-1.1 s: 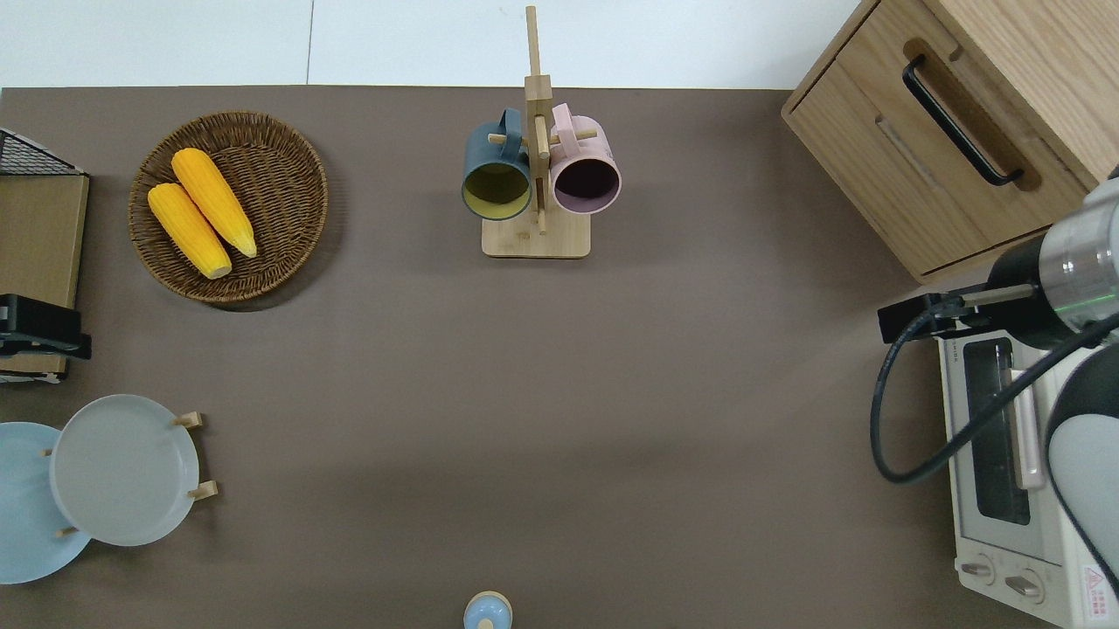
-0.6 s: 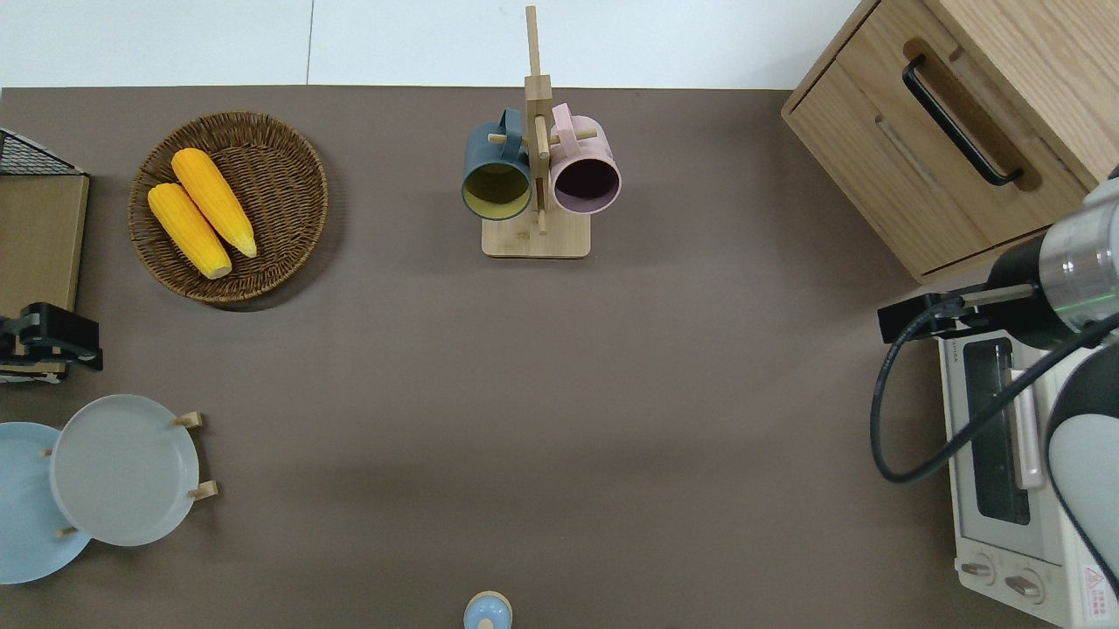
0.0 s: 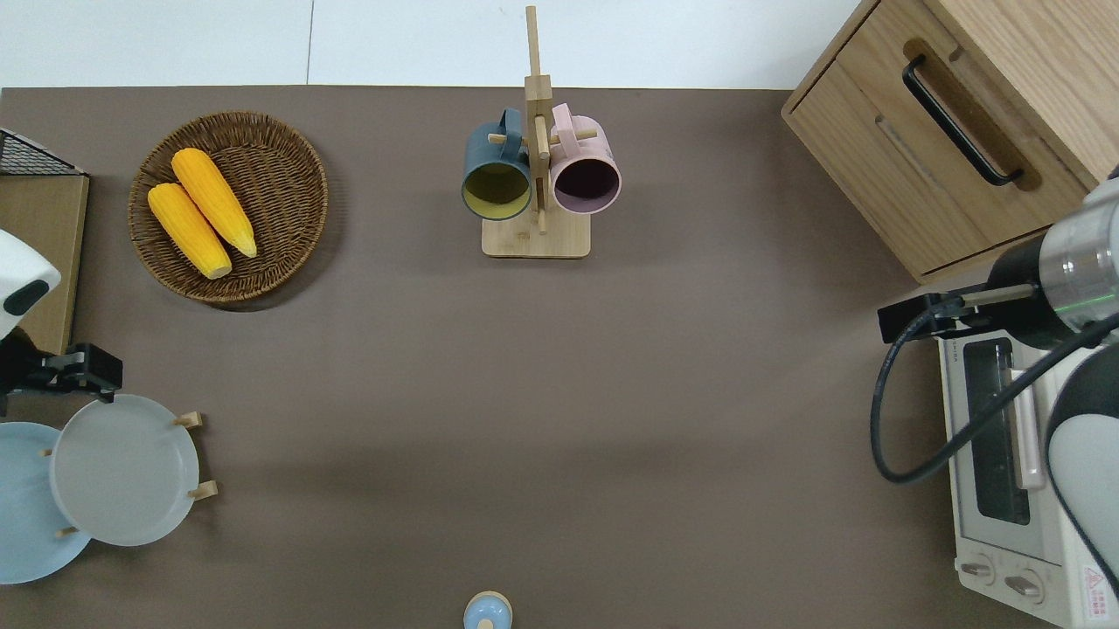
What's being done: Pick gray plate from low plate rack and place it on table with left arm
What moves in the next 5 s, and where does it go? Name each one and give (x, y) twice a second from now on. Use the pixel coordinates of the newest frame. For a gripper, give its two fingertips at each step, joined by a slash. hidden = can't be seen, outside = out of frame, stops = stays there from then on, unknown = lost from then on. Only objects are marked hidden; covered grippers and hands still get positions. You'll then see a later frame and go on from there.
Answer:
gray plate: (124, 470) (124, 470) (124, 470) (124, 470) (124, 470) (123, 468) (89, 462) (126, 447) (219, 421) (271, 418) (298, 436)
robot's left gripper: (106, 397)/(7, 410) (103, 453)/(5, 460) (99, 477)/(11, 484) (84, 479)/(28, 485) (72, 487)/(49, 489) (66, 485)/(56, 486) (27, 476)/(16, 477) (45, 473)/(34, 475) (163, 434)/(155, 436) (221, 436)/(214, 439) (253, 460)/(246, 462)

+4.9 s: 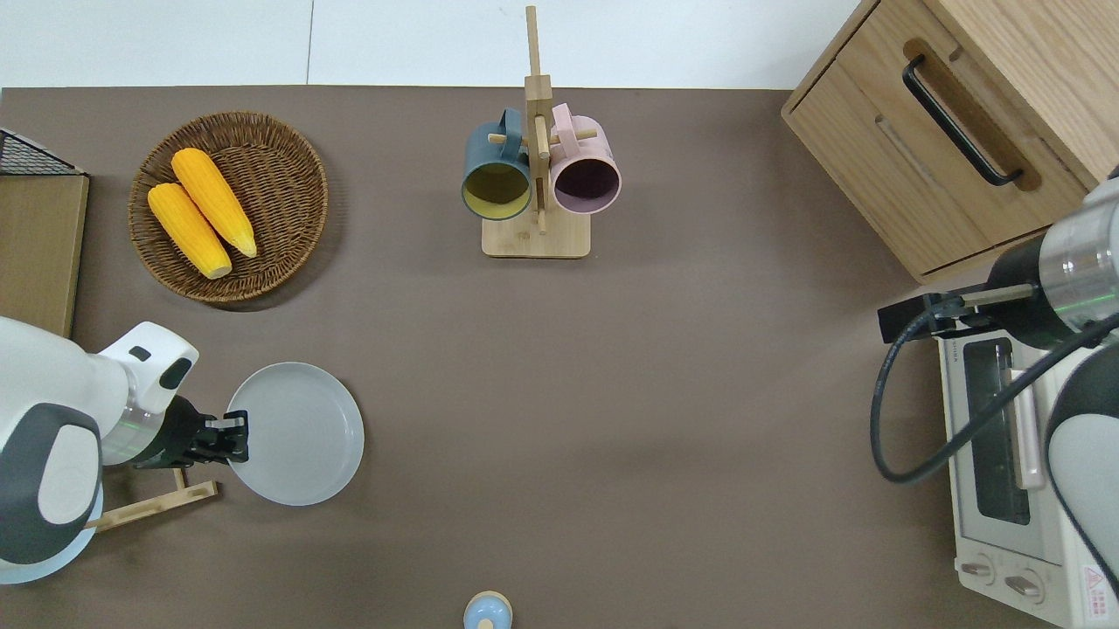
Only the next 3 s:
gray plate: (294, 433) (311, 443) (325, 446) stops
robot's left gripper: (243, 455)/(236, 457) (259, 467)/(252, 469) (282, 469)/(238, 483) (269, 445)/(201, 464) (206, 407)/(125, 428) (121, 401)/(21, 426) (116, 394)/(17, 415)

